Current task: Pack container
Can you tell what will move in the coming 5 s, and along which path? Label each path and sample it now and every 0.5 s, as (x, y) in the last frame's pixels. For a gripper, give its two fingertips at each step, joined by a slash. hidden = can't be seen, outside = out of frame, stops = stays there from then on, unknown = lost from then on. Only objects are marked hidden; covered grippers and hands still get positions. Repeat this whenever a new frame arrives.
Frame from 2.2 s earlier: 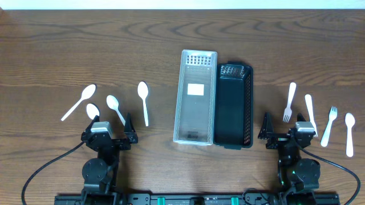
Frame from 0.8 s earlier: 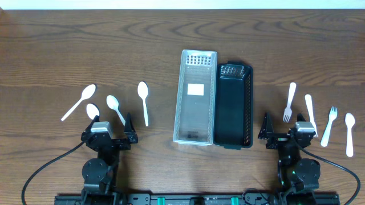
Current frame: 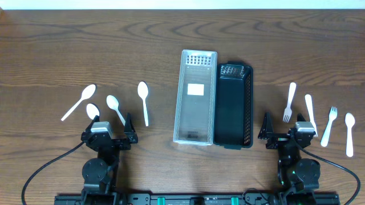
robot's left gripper: (99, 116)/(128, 114) (99, 116)/(128, 114) (100, 121)/(129, 118) (92, 106)/(124, 100) (97, 110)/(128, 105) stops
robot's right gripper: (267, 113)/(297, 114) (267, 112)/(298, 114) (265, 112)/(294, 115) (266, 88)/(298, 90) (277, 82)/(277, 82) (259, 90)/(259, 90) (247, 86)/(247, 86) (244, 85)/(244, 85) (256, 84)/(268, 88) (287, 95)/(309, 105) (279, 106)/(300, 115)

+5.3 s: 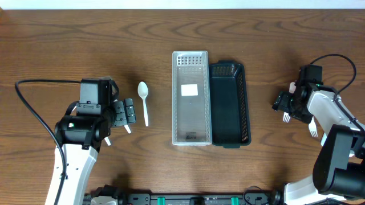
white plastic fork: (290, 102) (290, 102) (289, 102) (289, 102) (289, 102) (285, 101) (261, 98) (237, 95) (225, 97) stops
robot's right gripper: (277, 106)/(298, 115) (276, 106)/(296, 115) (276, 106)/(294, 114) (279, 109)/(291, 114) (281, 110)/(288, 113) (282, 109)/(287, 112) (255, 72)/(261, 73) (223, 101)/(229, 102) (217, 103)/(230, 103) (270, 66)/(295, 73) (317, 97)/(348, 109)

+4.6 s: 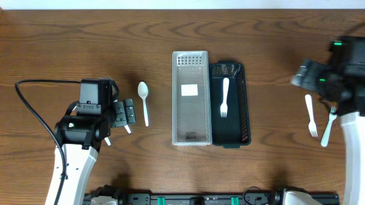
white plastic fork: (311, 116) (311, 116) (311, 116) (311, 116) (311, 116) (311, 116) (311, 116) (310, 115) (310, 115) (291, 96) (240, 84)
robot's right gripper: (301, 71)/(330, 83) (316, 100)/(346, 112) (305, 109)/(330, 119) (299, 113)/(324, 121) (297, 115)/(321, 122) (299, 116)/(318, 121) (304, 117)/(313, 119) (306, 117)/(310, 119) (307, 116)/(309, 117) (292, 87)/(294, 87) (235, 77)/(238, 77)

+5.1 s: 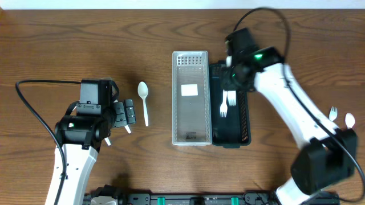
white plastic fork: (230, 82) (228, 100) (233, 101) stops
pale mint plastic fork: (329, 126) (329, 126) (329, 126) (329, 126) (329, 126) (329, 126) (329, 126) (327, 126) (326, 125) (322, 123) (319, 121)
robot's right gripper: (229, 85)/(231, 85) (225, 101)/(231, 100) (224, 89)/(235, 89) (332, 61)/(358, 76) (335, 98)/(359, 113) (326, 104)/(349, 118) (318, 106)/(339, 119) (317, 107)/(337, 119) (322, 110)/(332, 116) (323, 110)/(329, 114) (321, 109)/(326, 112)

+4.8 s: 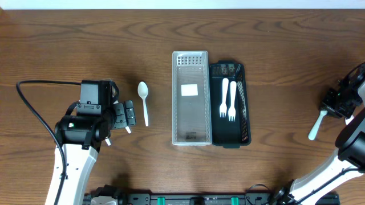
pale mint plastic fork: (319, 121) (318, 120) (279, 96) (241, 95) (231, 106) (235, 113) stops
robot's right gripper: (321, 109)/(326, 113) (320, 109)/(325, 112) (292, 73)/(298, 75) (229, 79)/(236, 78) (224, 91)/(232, 91) (225, 79)/(244, 78) (345, 66)/outside (363, 90)/outside (345, 110)/outside (340, 115)/(364, 125) (337, 119)/(361, 127)

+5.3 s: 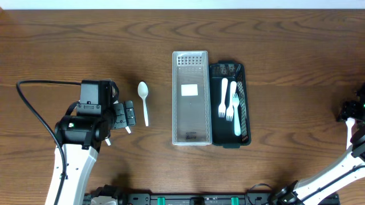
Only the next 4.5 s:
white plastic spoon: (350, 134) (349, 134) (347, 133) (339, 119) (294, 88) (248, 93) (234, 110) (234, 121) stops
robot's left gripper: (99, 115)/(129, 110) (99, 115)/(129, 110) (99, 115)/(129, 110) (99, 115)/(129, 110) (99, 114)/(129, 110) (99, 114)/(129, 110) (99, 115)/(129, 111) (99, 116)/(129, 111) (103, 113)/(134, 109) (118, 91)/(146, 86)
robot's right gripper: (340, 120)/(360, 127) (344, 121)/(356, 125) (346, 121)/(355, 124) (334, 108)/(342, 111) (293, 61)/(302, 62) (237, 76)/(245, 77) (223, 93)/(232, 93) (217, 68)/(245, 66) (295, 52)/(328, 62) (280, 77)/(308, 85)

